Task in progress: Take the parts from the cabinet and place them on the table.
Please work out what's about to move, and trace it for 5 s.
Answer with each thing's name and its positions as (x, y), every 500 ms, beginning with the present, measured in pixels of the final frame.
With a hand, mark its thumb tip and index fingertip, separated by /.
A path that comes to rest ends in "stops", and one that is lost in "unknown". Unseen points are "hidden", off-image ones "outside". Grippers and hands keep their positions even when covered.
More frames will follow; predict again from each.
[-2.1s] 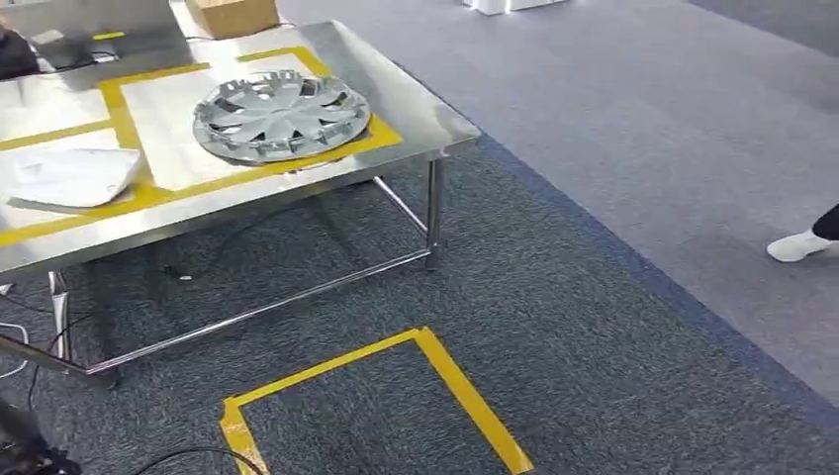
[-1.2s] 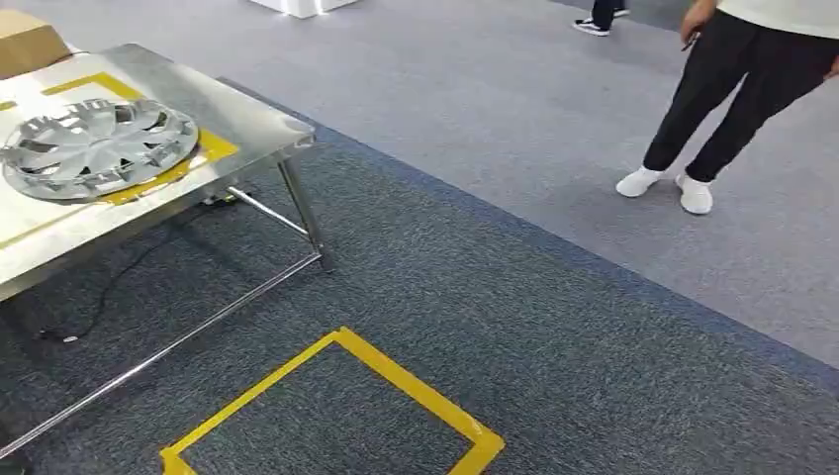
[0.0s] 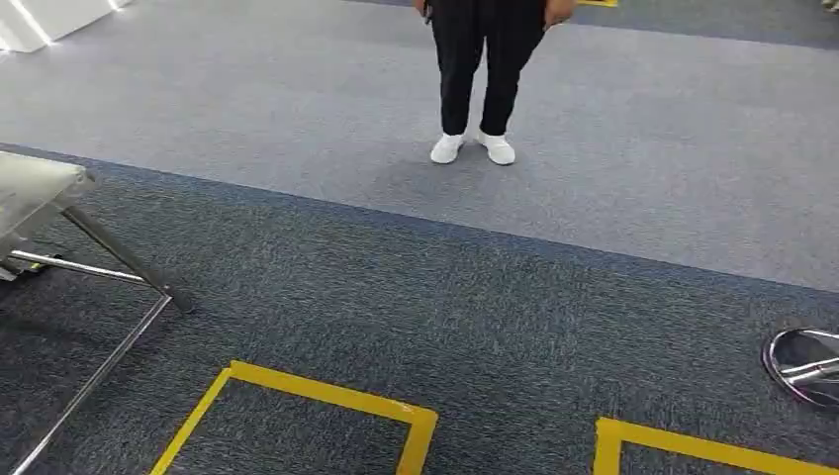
human hand on the left: (423, 12)/(426, 21) (305, 15)/(310, 25) (190, 23)/(199, 34) outside outside outside outside outside outside outside outside
human hand on the right: (547, 21)/(545, 29) (429, 18)/(429, 25) (321, 20)/(324, 28) (185, 38)/(191, 47) (52, 58)/(58, 66) outside outside outside outside outside outside

